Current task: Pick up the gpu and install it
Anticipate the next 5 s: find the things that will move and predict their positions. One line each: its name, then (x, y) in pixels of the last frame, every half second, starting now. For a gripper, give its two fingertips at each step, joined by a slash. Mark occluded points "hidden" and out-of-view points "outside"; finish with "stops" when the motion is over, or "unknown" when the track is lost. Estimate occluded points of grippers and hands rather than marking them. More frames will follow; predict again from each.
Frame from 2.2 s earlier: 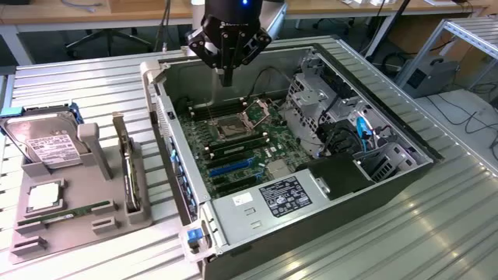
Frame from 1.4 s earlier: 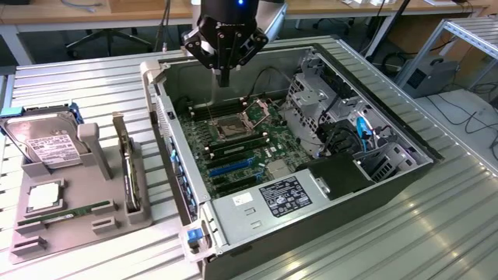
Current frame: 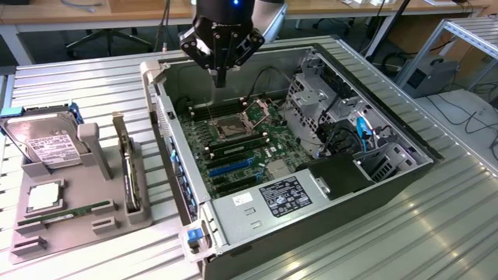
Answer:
gripper: (219, 84)/(219, 84) (219, 85)/(218, 85) (218, 85)/(217, 85) (217, 85)/(217, 85) (215, 85)/(215, 85) (214, 85)/(213, 85) (212, 86)/(211, 86) stops

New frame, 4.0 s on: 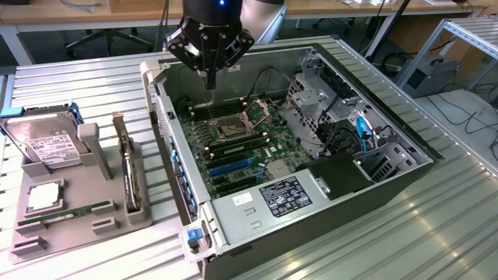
gripper: (210, 86)/(210, 86) (209, 86)/(209, 86) (208, 86)/(208, 86) (205, 87)/(204, 87) (200, 88)/(200, 88) (197, 88)/(197, 88) (194, 89)/(194, 89) (191, 89)/(191, 89) (188, 90)/(188, 90) (186, 90)/(186, 90) (183, 90)/(183, 90)

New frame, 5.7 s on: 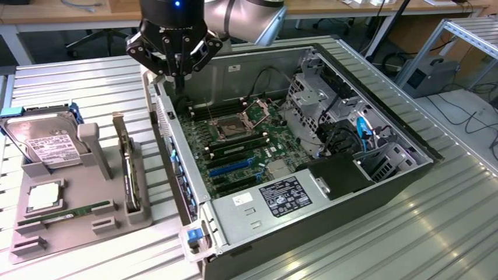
gripper: (180, 91)/(179, 91) (178, 91)/(177, 91) (175, 92)/(175, 92) (173, 92)/(172, 92) (171, 93)/(170, 93) (169, 93)/(169, 93) (167, 93)/(167, 93) (166, 93)/(166, 93) (164, 94)/(164, 94) stops

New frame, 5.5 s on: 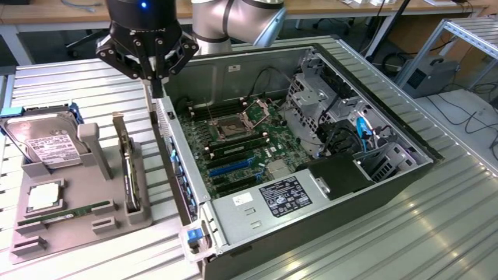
gripper: (158, 95)/(158, 95) (154, 95)/(154, 95) (152, 96)/(152, 96) (150, 96)/(150, 96) (147, 96)/(147, 97) (145, 97)/(145, 97) (143, 97)/(142, 97) (140, 98)/(140, 98) (138, 98)/(137, 98) (135, 99)/(135, 99) (132, 99)/(132, 99)

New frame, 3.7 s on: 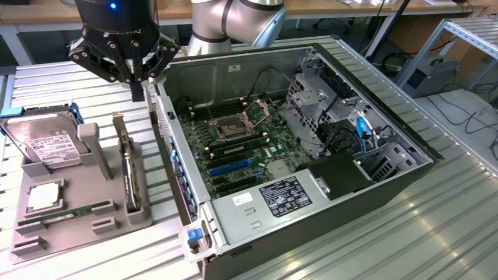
gripper: (139, 98)/(139, 98) (137, 98)/(136, 98) (134, 99)/(134, 99) (131, 99)/(130, 99) (127, 100)/(126, 100) (123, 101)/(123, 101) (120, 101)/(120, 101) (119, 102)/(119, 102) (120, 103)/(119, 103) (120, 105)/(120, 105) (121, 108)/(120, 108)

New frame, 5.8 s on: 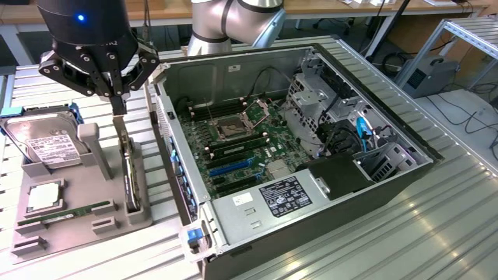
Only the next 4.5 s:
gripper: (121, 111)/(121, 111) (122, 113)/(121, 113) (122, 115)/(122, 115) (123, 116)/(122, 116) (123, 118)/(123, 118) (123, 120)/(123, 120) (124, 123)/(124, 123) stops

